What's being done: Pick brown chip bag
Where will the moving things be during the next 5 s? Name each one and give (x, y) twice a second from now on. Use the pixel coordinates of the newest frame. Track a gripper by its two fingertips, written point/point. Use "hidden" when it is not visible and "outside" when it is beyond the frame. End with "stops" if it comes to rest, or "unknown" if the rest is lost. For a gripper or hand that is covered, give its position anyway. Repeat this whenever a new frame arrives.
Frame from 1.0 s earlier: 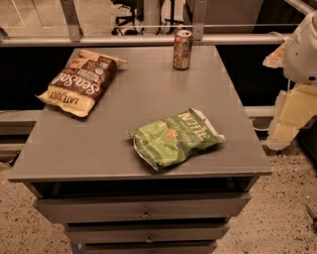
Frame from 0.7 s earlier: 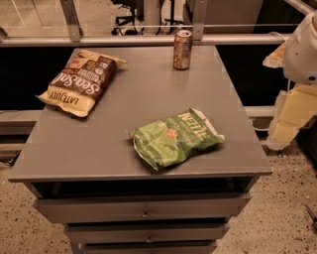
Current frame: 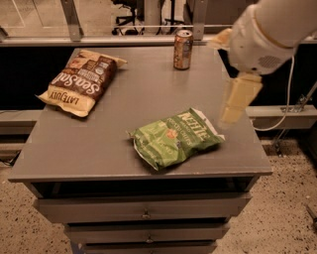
brown chip bag: (81, 82) (81, 82) (81, 82) (81, 82) (81, 82) (81, 82) (81, 82) (81, 81) (80, 80) (78, 78) (76, 74)
robot gripper: (209, 44)/(224, 126) (169, 32)/(193, 115) (166, 30)/(192, 112) (137, 26)/(169, 101) (105, 22)/(143, 88) (88, 29)/(129, 85) (81, 41)/(124, 88) (79, 53)/(117, 89) (79, 64)/(100, 84) (81, 67)/(92, 81) (78, 60)/(84, 71)

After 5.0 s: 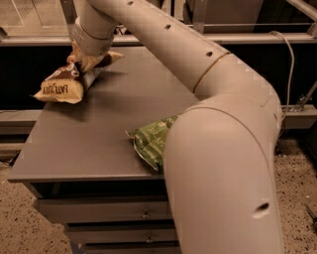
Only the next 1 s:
brown chip bag: (76, 74) (72, 58) (61, 37)
robot gripper: (78, 60)/(84, 71) (73, 39)/(78, 51) (67, 14)/(70, 28)

